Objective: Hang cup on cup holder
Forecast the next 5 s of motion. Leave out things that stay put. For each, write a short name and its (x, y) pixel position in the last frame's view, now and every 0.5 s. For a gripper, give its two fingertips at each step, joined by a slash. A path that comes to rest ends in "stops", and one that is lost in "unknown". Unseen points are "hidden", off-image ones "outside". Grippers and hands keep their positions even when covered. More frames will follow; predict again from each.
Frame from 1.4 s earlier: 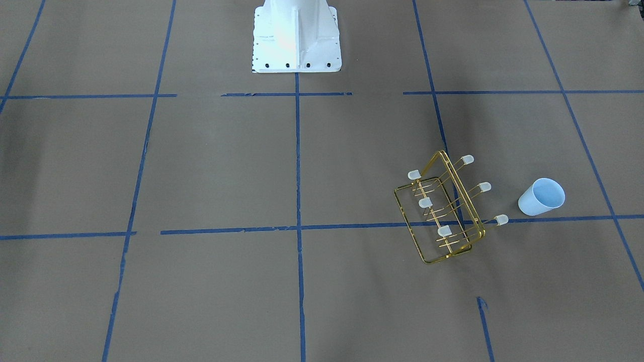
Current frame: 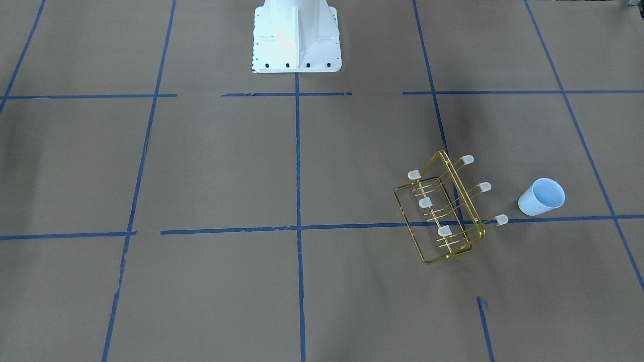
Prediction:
robot's left gripper: outside outside outside outside outside outside/(636, 152) (623, 152)/(579, 152) (623, 147)/(579, 145) (603, 147)/(563, 148) (579, 147)/(546, 149) (569, 151)/(537, 155)

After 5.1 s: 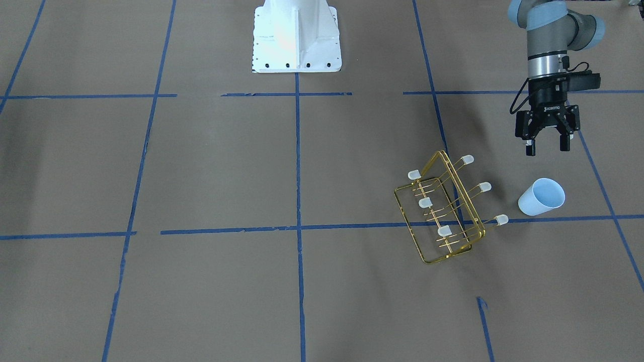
robot's left gripper: (565, 152)/(533, 156) (559, 157)/(525, 161) (558, 165)/(525, 170) (562, 179)/(528, 185) (561, 191)/(528, 197) (560, 201)/(527, 208) (557, 207)/(525, 214) (556, 209)/(527, 216) (552, 210)/(524, 216) stops

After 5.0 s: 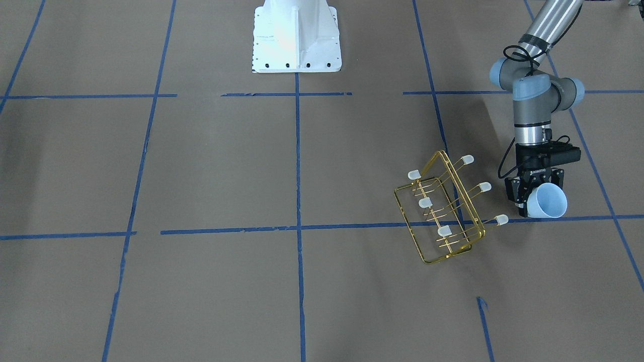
light blue cup: (546, 201) (551, 187) (556, 172) (560, 158) (552, 147) (549, 138) (551, 131) (544, 123) (533, 115) (520, 119) (506, 128)
robot's left gripper: (548, 212)/(525, 217) (556, 213)/(533, 218) (555, 201)/(528, 203) (568, 177)/(536, 178) (571, 167)/(536, 169) (568, 156)/(534, 161) (581, 143)/(554, 154) (581, 121)/(568, 137) (563, 106)/(565, 122) (530, 117)/(539, 130) (512, 128)/(525, 138)

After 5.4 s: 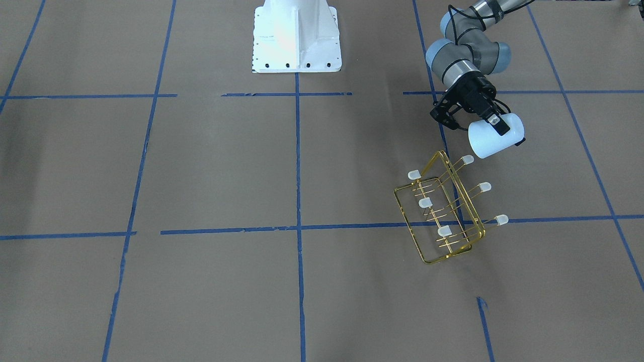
light blue cup: (495, 136) (491, 140) (486, 144) (480, 148) (473, 153) (468, 158) (464, 163) stops
robot's left gripper: (507, 132)/(521, 141) (497, 139)/(512, 147) (496, 141)/(511, 149) (489, 146)/(505, 154) (481, 152)/(497, 159) (478, 154)/(494, 161) (472, 150)/(495, 160) (481, 143)/(502, 154) (526, 115)/(538, 134) (571, 94)/(558, 124) (588, 87)/(548, 117)

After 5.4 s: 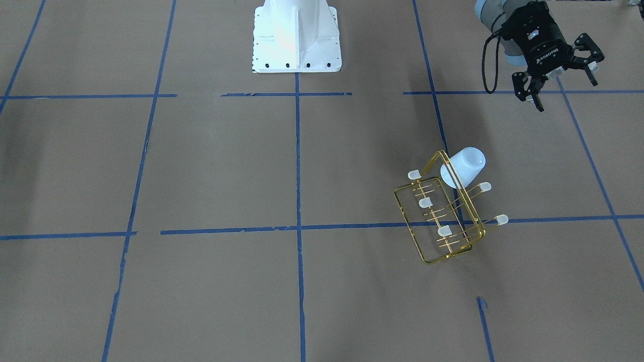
robot's left gripper: (593, 83)/(543, 108) (565, 97)/(514, 106) (540, 123)/(495, 115) (553, 146)/(512, 133) (562, 152)/(524, 139) (591, 152)/(554, 145) outside/(612, 148) outside outside outside outside

